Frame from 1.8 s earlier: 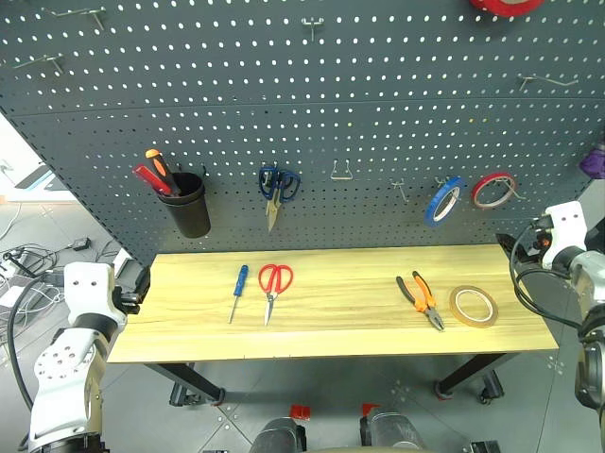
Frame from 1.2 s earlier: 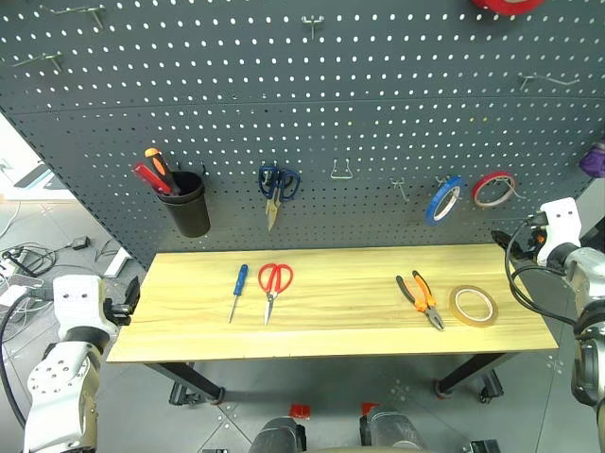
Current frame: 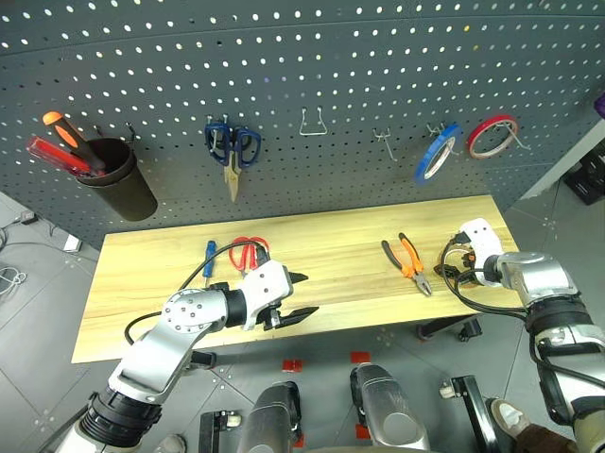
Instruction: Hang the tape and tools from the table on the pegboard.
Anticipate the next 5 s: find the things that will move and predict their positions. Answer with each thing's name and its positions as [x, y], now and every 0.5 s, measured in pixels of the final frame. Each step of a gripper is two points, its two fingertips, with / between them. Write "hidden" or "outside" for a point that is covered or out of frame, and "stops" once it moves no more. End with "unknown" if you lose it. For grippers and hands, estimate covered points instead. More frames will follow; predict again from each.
yellow tape roll: [460, 265] [460, 264] [466, 245] [434, 192] [401, 161] [387, 155] [378, 155] [373, 155] [371, 154] [371, 152] [378, 146]
orange and black pliers: [407, 263] [406, 262] [406, 261] [406, 261] [406, 261] [406, 261] [404, 260] [401, 258] [400, 258] [381, 215] [335, 110]
blue screwdriver: [209, 268] [207, 268] [206, 268] hidden hidden hidden [203, 269] [199, 270] [196, 271] [196, 269] [196, 265]
left gripper: [320, 307]/[309, 277] [320, 311]/[308, 282] [304, 299]/[288, 273] [285, 263]/[261, 241] [280, 252]/[257, 229] [283, 263]/[264, 236] [280, 295]/[267, 264] [280, 316]/[270, 284] [282, 316]/[272, 285] [277, 295]/[263, 267] [264, 242]/[238, 220]
right gripper: [434, 268]/[468, 256] [445, 271]/[467, 262] [456, 257]/[467, 251] [412, 218]/[421, 210] [373, 205]/[388, 188] [359, 213]/[385, 186] [371, 239]/[401, 220] [386, 260]/[414, 252] [394, 264]/[412, 259] [375, 225]/[393, 218] [321, 130]/[351, 113]

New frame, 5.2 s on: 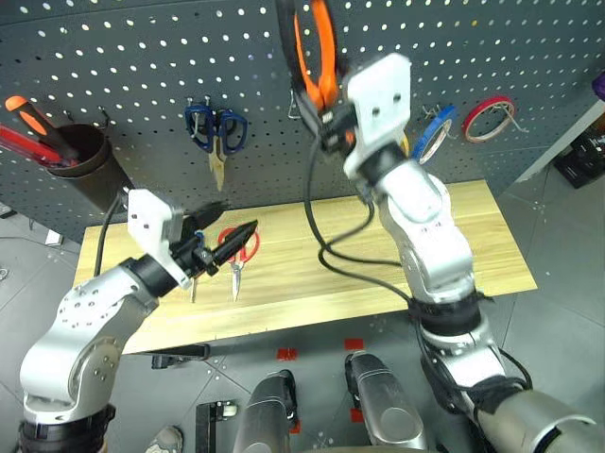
yellow tape roll: [381, 143] [383, 139] [383, 139] [390, 139] [393, 139] stops
orange and black pliers: [317, 68] [288, 19] [291, 51] [306, 69] [319, 75] stops
red scissors: [238, 257] [236, 256] [236, 256] [242, 253] [243, 252] [244, 251] [245, 250] [245, 250] [244, 248] [238, 268] [225, 232]
left gripper: [258, 221]/[229, 202] [264, 209]/[233, 189] [259, 197]/[228, 176] [256, 202]/[223, 185] [251, 221]/[218, 210] [252, 257]/[222, 250] [257, 274]/[230, 269] [254, 265]/[233, 263] [243, 262]/[236, 261] [237, 283]/[231, 281] [218, 255]/[212, 253]
right gripper: [299, 92]/[335, 71] [262, 26]/[296, 13] [277, 74]/[315, 46] [286, 102]/[324, 80] [286, 161]/[324, 134] [276, 243]/[300, 206] [271, 288]/[290, 246] [273, 280]/[293, 241] [273, 270]/[296, 234] [295, 260]/[317, 220] [302, 270]/[320, 217]

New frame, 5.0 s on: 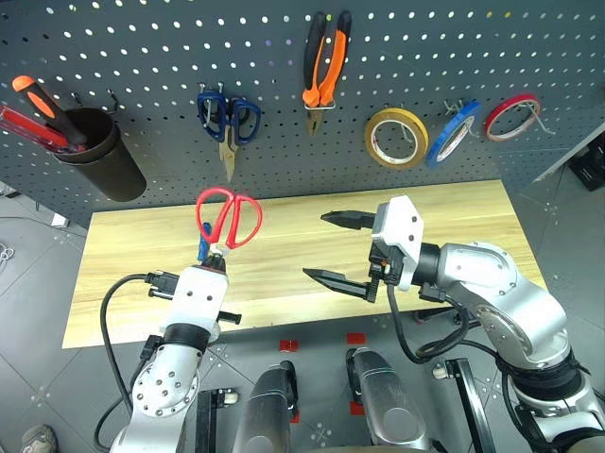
yellow tape roll: [396, 138] [396, 138] [396, 138] [394, 137] [390, 136] [389, 135] [392, 128] [385, 125] [382, 125] [386, 126] [389, 126]
orange and black pliers: [322, 72] [322, 72] [322, 72] [320, 72] [315, 72] [314, 69] [312, 58] [303, 56] [301, 56] [306, 56] [312, 56]
red scissors: [225, 232] [225, 198] [229, 163] [227, 151] [221, 147] [217, 141] [211, 133] [202, 132] [200, 132] [206, 131] [212, 130]
blue screwdriver: [202, 255] hidden hidden hidden hidden [197, 255] [193, 253] [186, 255] [153, 212] [109, 127] [64, 42]
left gripper: [218, 255]/[212, 253] [217, 223]/[210, 221] [220, 191]/[212, 189] [225, 181]/[212, 178] [223, 192]/[199, 188] [200, 242]/[164, 240] [203, 246]/[174, 245] [193, 249]/[179, 248] [159, 201]/[149, 199] [113, 109]/[100, 108] [66, 17]/[50, 17]
right gripper: [302, 270]/[320, 217] [299, 244]/[321, 192] [292, 218]/[319, 166] [289, 210]/[318, 158] [286, 213]/[314, 164] [272, 238]/[299, 195] [250, 243]/[277, 198] [247, 236]/[274, 189] [239, 225]/[266, 173] [226, 204]/[254, 151] [213, 182]/[242, 128]

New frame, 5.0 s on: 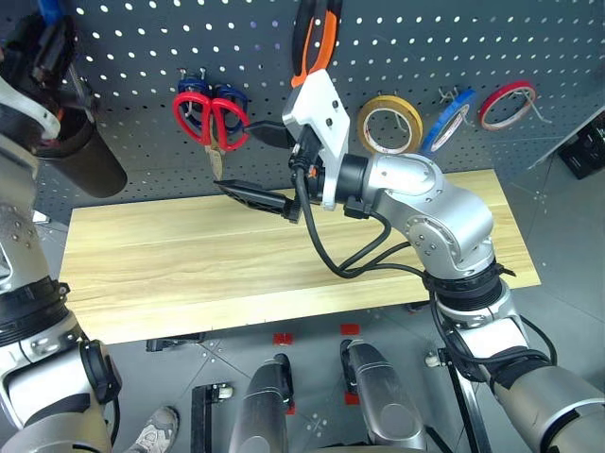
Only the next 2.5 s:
yellow tape roll: [389, 126] [386, 129] [384, 131] [383, 133] [383, 138] [385, 148]
orange and black pliers: [312, 56] [309, 60] [309, 63] [308, 66] [310, 74] [316, 88]
red scissors: [212, 130] [210, 132] [211, 134] [209, 135] [213, 139] [224, 146]
blue screwdriver: [64, 42] [40, 47] [30, 73] [21, 95] [53, 112] [87, 127]
left gripper: [66, 17]/[50, 17] [39, 17]/[25, 17] [24, 37]/[12, 39] [10, 53]/[0, 57] [49, 80]/[9, 93] [103, 123]/[17, 113]
right gripper: [213, 182]/[242, 128] [207, 182]/[237, 127] [202, 182]/[232, 126] [198, 182]/[228, 126] [213, 180]/[243, 126] [241, 181]/[272, 132]

